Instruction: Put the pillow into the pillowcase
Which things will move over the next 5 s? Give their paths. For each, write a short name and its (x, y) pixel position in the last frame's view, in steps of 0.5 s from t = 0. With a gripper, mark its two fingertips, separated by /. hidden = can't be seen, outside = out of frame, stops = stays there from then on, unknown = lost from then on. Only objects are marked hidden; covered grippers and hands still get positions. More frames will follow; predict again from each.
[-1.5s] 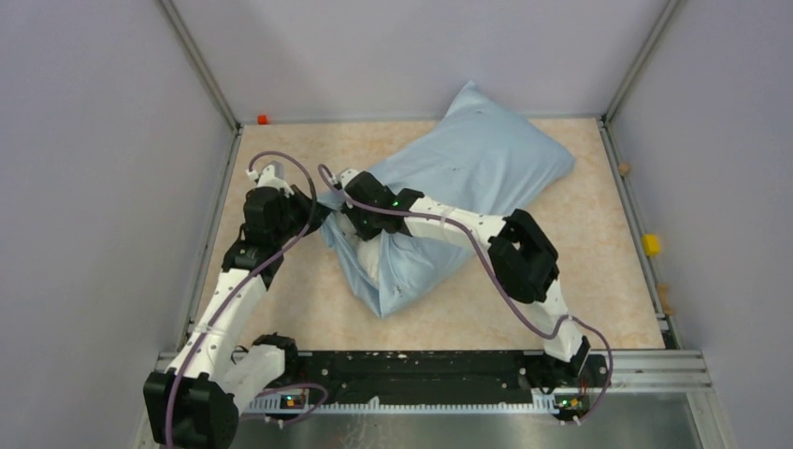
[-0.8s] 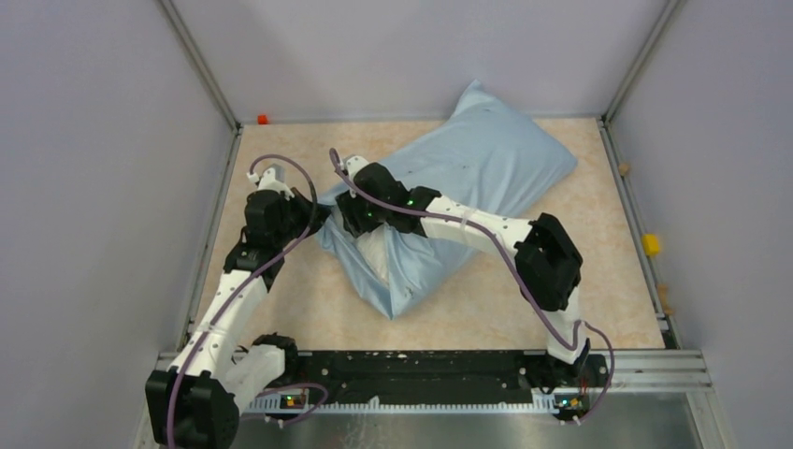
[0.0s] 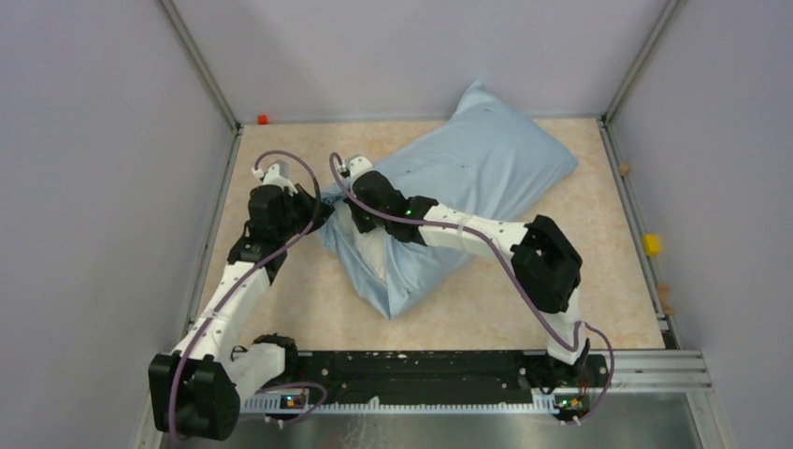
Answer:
light blue pillowcase: (449, 198) (445, 198) (442, 198) (443, 191) (451, 185) stops
white pillow: (449, 198) (445, 198) (442, 197) (444, 191) (452, 186) (456, 185) (455, 185) (455, 185) (455, 183) hidden (456, 184)
robot's left gripper: (331, 206)/(331, 206) (335, 192)/(335, 192) (340, 225)/(340, 225) (346, 206)/(346, 206) (352, 189)/(352, 189) (350, 198)/(351, 198) (334, 239)/(348, 232) (339, 263)/(355, 251) (349, 247)/(349, 247) (368, 245)/(368, 245) (354, 247)/(354, 247)
robot's right gripper: (353, 217)/(354, 216) (350, 224)/(350, 223) (342, 214)/(342, 214) (345, 210)/(357, 205) (362, 253)/(382, 235) (378, 248)/(379, 248) (372, 241)/(373, 241) (369, 241)/(370, 241) (371, 237)/(371, 237) (366, 217)/(367, 217) (353, 229)/(372, 220)

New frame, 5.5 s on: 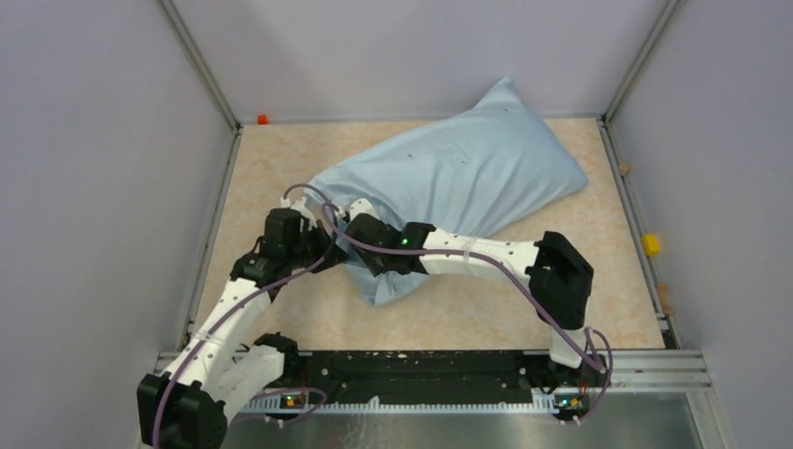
robot's left gripper: (347, 256)/(347, 256) (362, 272)/(362, 272) (354, 242)/(354, 242) (353, 264)/(353, 264) (351, 260)/(355, 258) (343, 255)/(359, 248) (329, 248)/(344, 242) (354, 238)/(354, 238) (384, 216)/(384, 216) (385, 212)/(391, 207) (354, 241)/(367, 235)
robot's right gripper: (374, 261)/(383, 253) (376, 247)/(377, 247) (363, 254)/(370, 251) (354, 240)/(373, 230) (375, 236)/(395, 225) (377, 234)/(396, 223) (377, 228)/(394, 219) (382, 232)/(383, 232) (352, 224)/(353, 224) (356, 222)/(357, 222) (355, 214)/(356, 213)

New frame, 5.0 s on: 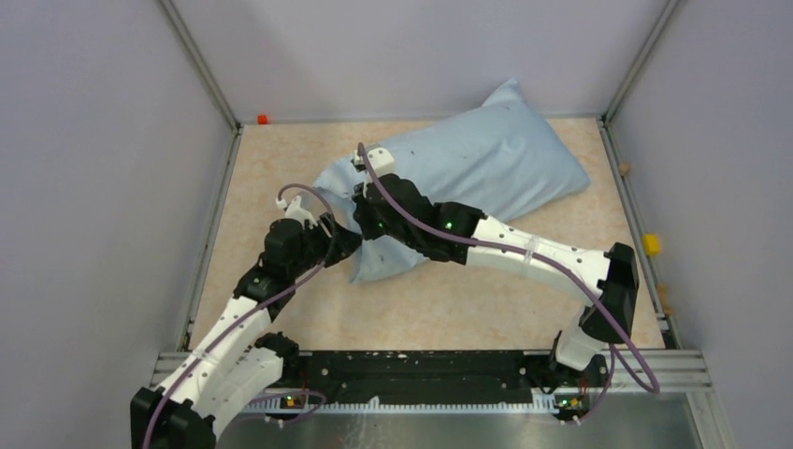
light blue pillowcase: (457, 180) (457, 180) (457, 180) (456, 180) (450, 184) (444, 189) (440, 192) (439, 192) (435, 191) (424, 192) (424, 192)
robot's left gripper: (351, 243)/(363, 237) (341, 247)/(344, 246) (377, 235)/(384, 232) (365, 252)/(382, 244) (330, 265)/(353, 253) (305, 236)/(330, 221) (310, 217)/(332, 202) (318, 219)/(333, 208) (300, 175)/(300, 175) (286, 177)/(302, 165) (291, 150)/(322, 137)
robot's right gripper: (355, 214)/(356, 213) (352, 218)/(352, 218) (353, 219)/(354, 218) (354, 219)/(355, 219) (353, 221)/(354, 220) (339, 235)/(340, 235) (332, 250)/(352, 239) (378, 212)/(400, 204) (401, 214)/(424, 207) (407, 221)/(433, 214) (420, 207)/(449, 201)

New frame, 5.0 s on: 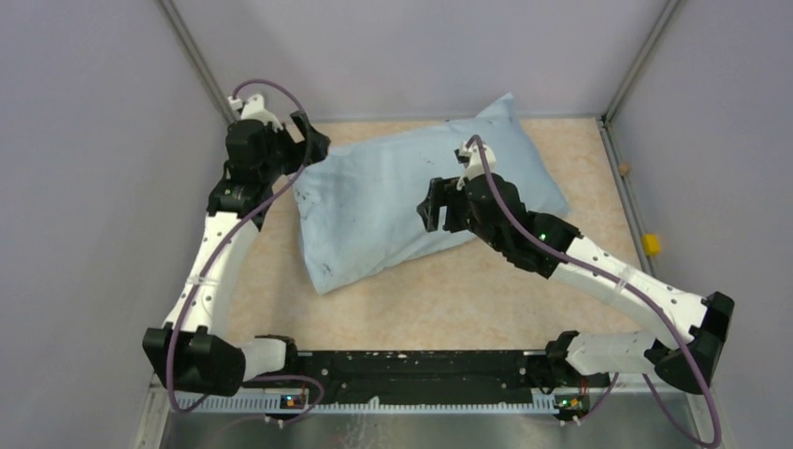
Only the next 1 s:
robot's left gripper: (296, 151)/(327, 139) (353, 214)/(384, 215) (346, 224)/(378, 226)

